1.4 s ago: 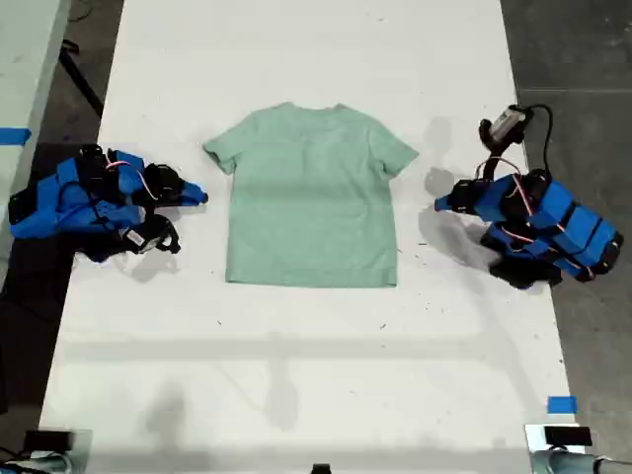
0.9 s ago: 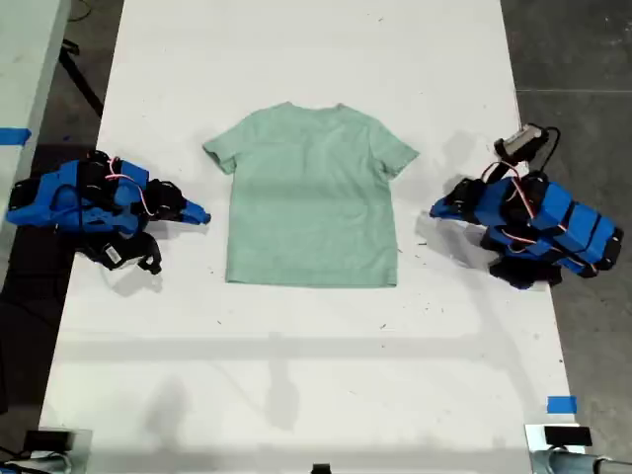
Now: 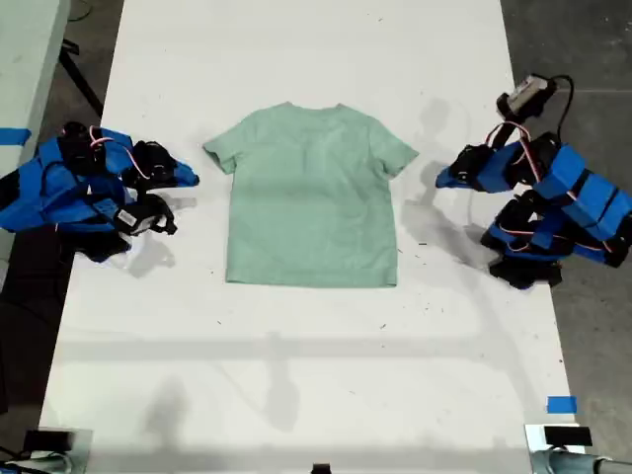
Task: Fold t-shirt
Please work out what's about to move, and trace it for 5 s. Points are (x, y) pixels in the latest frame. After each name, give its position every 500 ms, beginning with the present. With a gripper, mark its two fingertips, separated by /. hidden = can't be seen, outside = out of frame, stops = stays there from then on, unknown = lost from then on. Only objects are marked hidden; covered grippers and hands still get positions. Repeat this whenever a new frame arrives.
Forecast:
robot's left gripper: (193, 184)/(193, 184) (177, 143)/(198, 135) (181, 143)/(208, 137) (180, 143)/(207, 136) (182, 142)/(208, 135) (183, 141)/(209, 135) (187, 146)/(214, 140) (219, 138)/(245, 134) (226, 145)/(247, 143) (229, 123)/(230, 123) (292, 121)/(293, 121)
robot's right gripper: (443, 183)/(443, 183) (437, 136)/(418, 129) (433, 150)/(407, 145) (422, 156)/(407, 154) (395, 141)/(393, 141) (345, 146)/(344, 146) (341, 124)/(323, 118) (381, 136)/(367, 132) (407, 147)/(395, 142) (420, 156)/(416, 154) (427, 175)/(421, 172)

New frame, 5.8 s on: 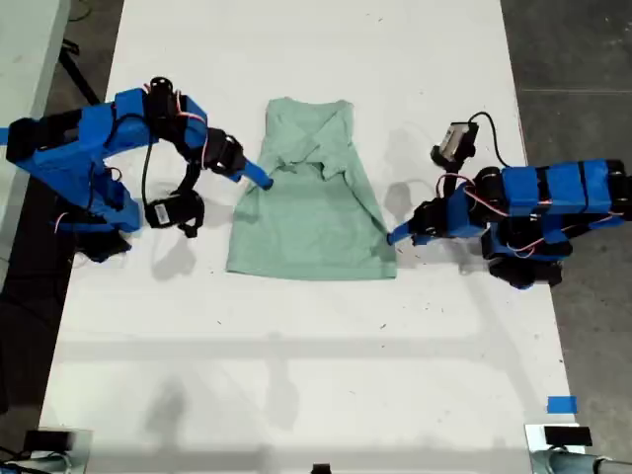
green t-shirt: (311, 197) (311, 197) (310, 196) (304, 194) stops
robot's left gripper: (241, 171)/(264, 177) (218, 224)/(242, 230) (216, 237)/(240, 245) (219, 238)/(242, 245) (218, 238)/(240, 246) (216, 245)/(241, 253) (219, 254)/(220, 255) (263, 247)/(265, 247) (271, 244)/(297, 260) (226, 253)/(255, 270) (230, 255)/(260, 269)
robot's right gripper: (416, 240)/(399, 237) (406, 255)/(387, 254) (389, 251)/(388, 251) (355, 233)/(354, 233) (304, 220)/(280, 220) (345, 222)/(324, 224) (363, 224)/(343, 226) (382, 223)/(364, 223) (379, 222)/(362, 221) (375, 243)/(366, 243) (355, 253)/(325, 255)

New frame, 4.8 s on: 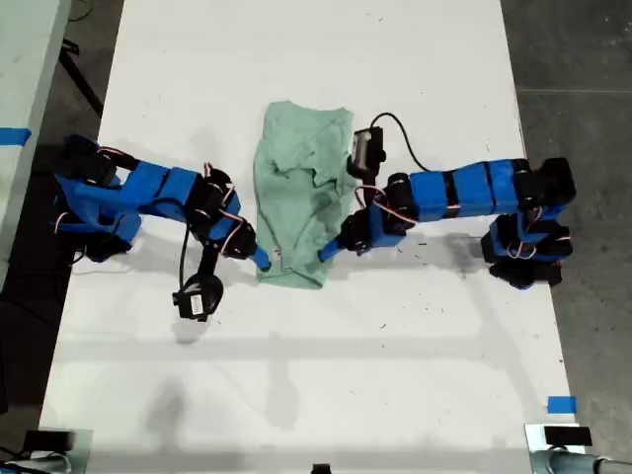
green t-shirt: (302, 194) (302, 194) (302, 193) (303, 198) (299, 225) (310, 202) (310, 193) (313, 189) stops
robot's left gripper: (229, 255)/(258, 269) (242, 261)/(271, 274) (252, 259)/(272, 267) (255, 261)/(256, 261) (244, 292)/(245, 292) (261, 236)/(262, 236) (273, 175)/(277, 175) (263, 119)/(289, 114) (251, 156)/(254, 156) (220, 205)/(220, 205) (201, 218)/(201, 218)
robot's right gripper: (359, 251)/(330, 254) (348, 260)/(318, 263) (340, 261)/(315, 264) (333, 262)/(332, 262) (341, 292)/(340, 292) (345, 230)/(344, 230) (352, 182)/(349, 180) (374, 137)/(355, 127) (399, 161)/(397, 161) (340, 216)/(339, 215) (321, 214)/(321, 214)

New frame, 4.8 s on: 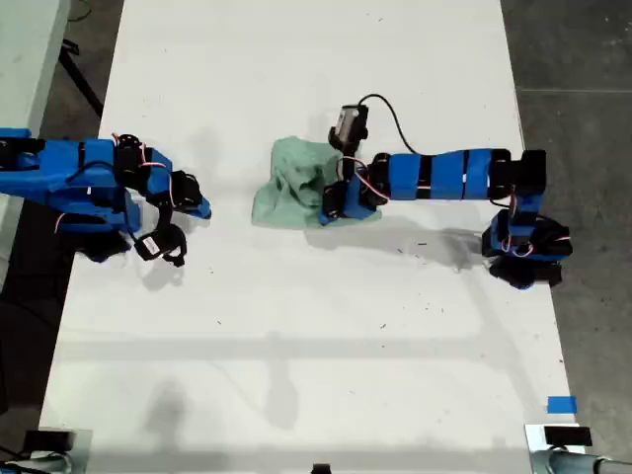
robot's right gripper: (324, 219)/(324, 219) (323, 194)/(322, 194) (337, 113)/(337, 113) (351, 116)/(351, 116) (325, 195)/(325, 195) (321, 212)/(321, 212) (314, 174)/(313, 174) (329, 116)/(329, 115) (372, 101)/(372, 101) (437, 188)/(437, 188) (436, 215)/(435, 213)

